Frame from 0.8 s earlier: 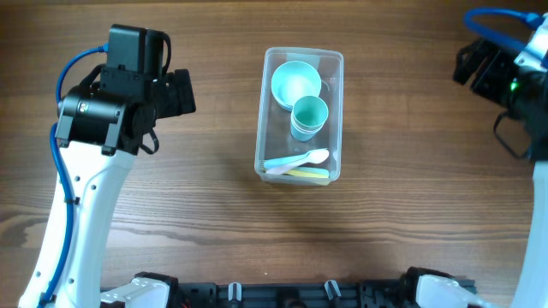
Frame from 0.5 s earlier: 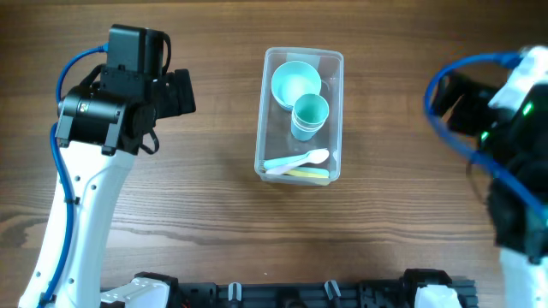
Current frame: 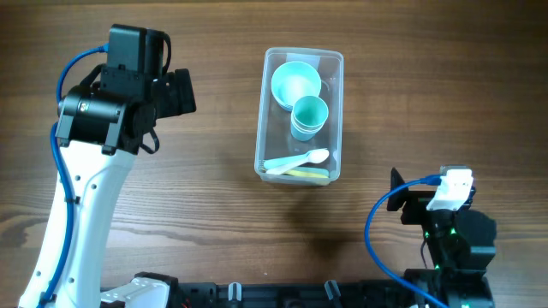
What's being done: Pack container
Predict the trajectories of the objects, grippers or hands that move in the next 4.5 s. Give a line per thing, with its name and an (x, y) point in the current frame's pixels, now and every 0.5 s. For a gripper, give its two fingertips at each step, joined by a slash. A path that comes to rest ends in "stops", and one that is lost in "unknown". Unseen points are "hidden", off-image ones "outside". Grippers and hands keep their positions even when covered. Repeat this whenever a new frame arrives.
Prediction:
robot's left gripper: (125, 94)/(179, 87) (125, 94)/(179, 87) (125, 94)/(179, 87) (125, 94)/(179, 87) (118, 95)/(174, 87) (115, 175)/(163, 163) (135, 188)/(178, 179) (141, 185)/(182, 177) (141, 185)/(182, 177) unknown
robot's right gripper: (395, 171)/(442, 170) (386, 180)/(430, 178) stops

